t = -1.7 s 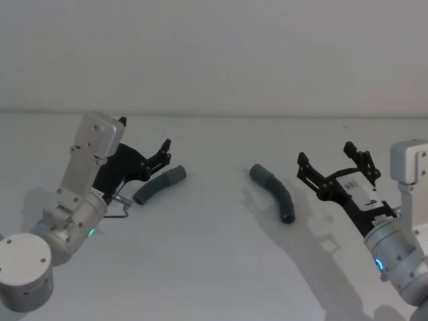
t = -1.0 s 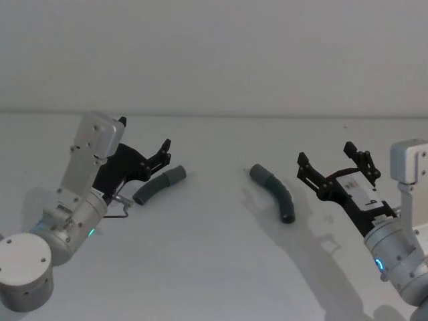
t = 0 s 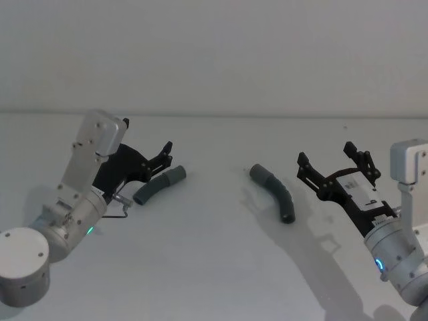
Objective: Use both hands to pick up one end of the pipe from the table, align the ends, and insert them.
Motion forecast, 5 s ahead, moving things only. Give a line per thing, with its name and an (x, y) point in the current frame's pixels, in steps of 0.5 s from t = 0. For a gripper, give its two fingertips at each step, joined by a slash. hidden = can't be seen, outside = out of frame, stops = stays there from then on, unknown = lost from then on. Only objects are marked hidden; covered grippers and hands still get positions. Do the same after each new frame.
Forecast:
left gripper: (126, 120)/(170, 142) (137, 132)/(175, 157) (146, 142)/(180, 170) (147, 146)/(178, 172) (143, 153)/(173, 177) (146, 155)/(175, 177) (152, 156)/(179, 178) (154, 158)/(181, 180) (156, 161)/(183, 183) (158, 164)/(185, 184) (162, 167)/(184, 184)

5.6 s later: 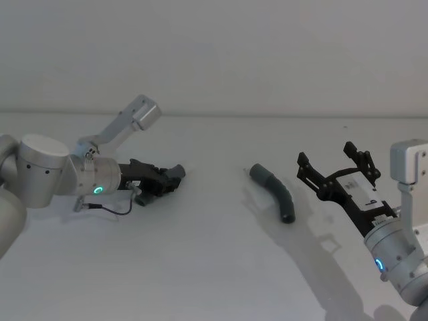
right gripper: (302, 154)/(348, 143) (297, 151)/(343, 140) (275, 158)/(316, 142) (267, 172)/(305, 155) (265, 184)/(301, 164) (264, 190)/(299, 171) (261, 194)/(296, 177) (260, 197)/(292, 182) (264, 195)/(287, 185) (270, 194)/(282, 187) (271, 194)/(282, 187)

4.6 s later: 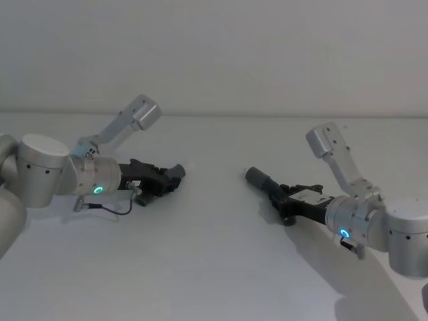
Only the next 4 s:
gray hose with white connector: (163, 183) (163, 183) (165, 171) (165, 164) (165, 167) (167, 179) (169, 182) (172, 184) (176, 185)
gray corrugated hose: (274, 191) (274, 191) (276, 185) (278, 191) (280, 203) (274, 202) (268, 204) stops
left gripper: (169, 172)/(179, 181) (169, 172)/(179, 181) (170, 160)/(182, 171) (173, 153)/(183, 167) (177, 156)/(183, 173) (180, 167)/(182, 187) (183, 171)/(184, 191) (187, 173)/(187, 193) (190, 175)/(190, 195)
right gripper: (271, 194)/(282, 187) (271, 194)/(282, 187) (272, 188)/(282, 179) (275, 195)/(284, 183) (276, 209)/(283, 194) (271, 208)/(278, 191) (265, 210)/(272, 193) stops

